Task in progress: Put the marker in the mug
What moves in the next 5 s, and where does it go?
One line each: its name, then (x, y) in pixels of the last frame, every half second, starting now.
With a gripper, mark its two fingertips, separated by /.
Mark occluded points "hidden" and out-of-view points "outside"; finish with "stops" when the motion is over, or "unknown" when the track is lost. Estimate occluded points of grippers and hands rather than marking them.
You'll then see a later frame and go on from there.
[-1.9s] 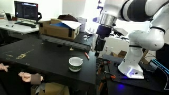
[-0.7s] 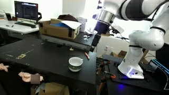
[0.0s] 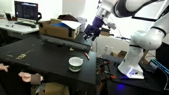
gripper: (92, 40)/(85, 39) (93, 41)/(85, 40) (94, 44)/(86, 43) (93, 47)/(85, 46) (92, 48)/(85, 48) (92, 48)/(85, 48) (90, 49)/(83, 49) (89, 51)/(82, 51) (88, 51)/(81, 51) (88, 53)/(81, 53) (86, 54)/(82, 54)

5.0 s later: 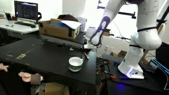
red and white marker: (86, 55) (86, 56) (86, 56) (88, 52) (88, 50) (86, 49) (87, 44) (85, 44) (82, 45) (80, 45) (76, 48)
gripper: (86, 54)/(82, 54) (86, 54)/(83, 54) (85, 54)/(84, 54) (88, 52)/(87, 52) (88, 49)/(86, 49) (85, 47)/(84, 47) (85, 42)/(84, 42) (86, 42)/(84, 42) (84, 41)/(82, 41) (79, 43)/(77, 43) (75, 45)/(73, 46)

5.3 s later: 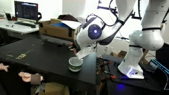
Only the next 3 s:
red and white marker: (74, 50) (74, 53) (73, 56) (74, 59) (74, 62) stops
gripper: (73, 47)/(72, 48) (72, 52)/(70, 53) (72, 54)/(71, 55) (74, 55)/(70, 58) (77, 53)/(69, 57) (81, 48)/(73, 51) (87, 46)/(80, 48)

